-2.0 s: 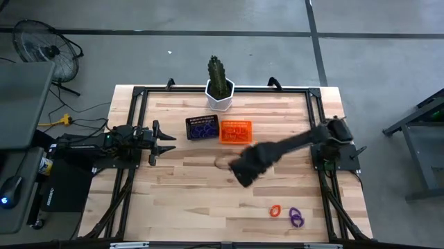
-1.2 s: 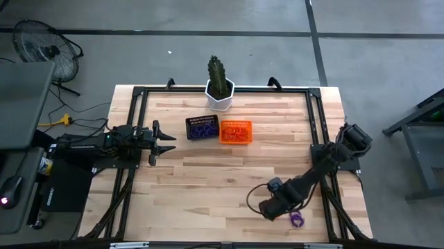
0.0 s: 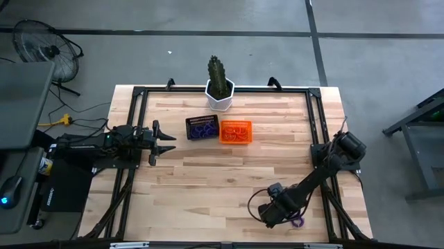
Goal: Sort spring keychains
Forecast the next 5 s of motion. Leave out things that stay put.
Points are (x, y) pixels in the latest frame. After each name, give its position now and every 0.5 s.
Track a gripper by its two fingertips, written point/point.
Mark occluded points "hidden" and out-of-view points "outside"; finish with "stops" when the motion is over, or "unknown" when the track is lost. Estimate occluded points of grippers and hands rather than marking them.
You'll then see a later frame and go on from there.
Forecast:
robot's right gripper: (277, 210)/(283, 208) (275, 213)/(281, 210) (275, 212)/(277, 211) (269, 206)/(269, 206) (254, 187)/(255, 187) (238, 158)/(238, 158) (237, 137)/(238, 137) (238, 131)/(239, 131) (240, 130)/(242, 129) (241, 131)/(246, 130) (258, 151)/(264, 149)

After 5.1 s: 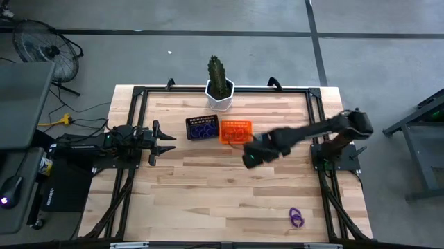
robot's right gripper: (259, 160)/(264, 158) (277, 201)/(282, 199) (286, 215)/(290, 213) (287, 218)/(293, 215) (286, 216)/(288, 215) (280, 210)/(281, 210) (255, 185)/(256, 185) (236, 148)/(236, 148) (210, 129)/(211, 128) (200, 130)/(201, 130) (198, 128)/(204, 126)

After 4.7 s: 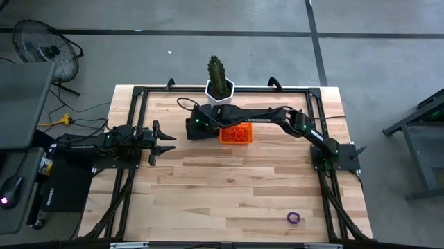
robot's right gripper: (200, 129)/(202, 128) (197, 129)/(205, 126) (207, 134)/(215, 129) (241, 142)/(249, 136) (272, 180)/(280, 176) (283, 205)/(291, 201) (288, 223)/(296, 219) (286, 220)/(294, 216) (284, 224)/(291, 219) (283, 221)/(289, 217) (284, 219)/(287, 218)

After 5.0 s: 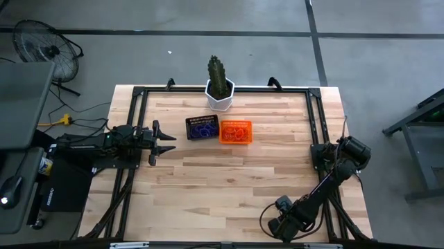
purple spring keychain: hidden hidden hidden (251, 181) (237, 164) (222, 148) hidden hidden hidden hidden hidden
robot's right gripper: (284, 219)/(287, 218) (282, 217)/(283, 217) (265, 205)/(265, 204) (249, 183)/(249, 183) (240, 168)/(240, 168) (220, 150)/(220, 150) (194, 132)/(195, 132) (197, 124)/(197, 124) (194, 125)/(195, 125) (194, 126)/(196, 125) (189, 128)/(195, 127)

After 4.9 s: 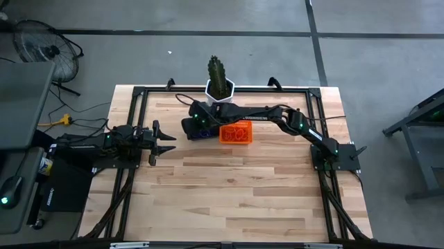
robot's right gripper: (190, 127)/(196, 126) (184, 145)/(187, 142) (194, 158)/(194, 153) (243, 147)/(243, 142) (268, 154)/(267, 149) (273, 157)/(272, 152) (278, 157)/(276, 152) (277, 152)/(276, 146) stops

